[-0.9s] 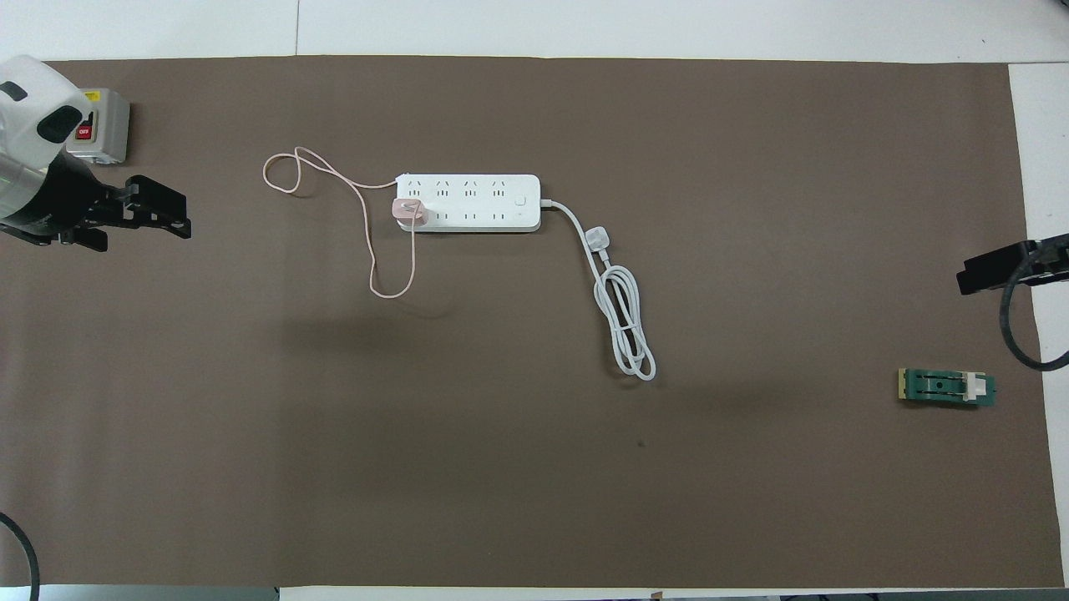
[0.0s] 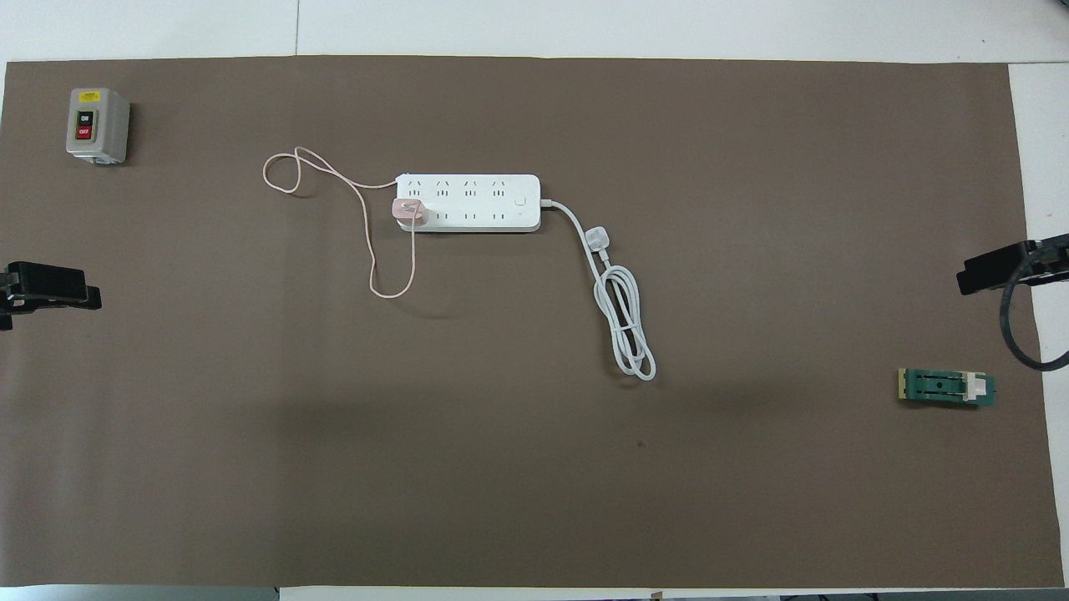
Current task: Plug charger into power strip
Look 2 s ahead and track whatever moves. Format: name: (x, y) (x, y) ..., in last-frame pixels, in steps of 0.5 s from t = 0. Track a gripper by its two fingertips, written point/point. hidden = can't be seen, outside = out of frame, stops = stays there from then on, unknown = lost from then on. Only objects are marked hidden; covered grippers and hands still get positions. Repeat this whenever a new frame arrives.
robot's left gripper: (90, 299)/(6, 320) (75, 290)/outside (118, 267)/(32, 283) (122, 282)/(36, 293) (123, 286)/(36, 291)

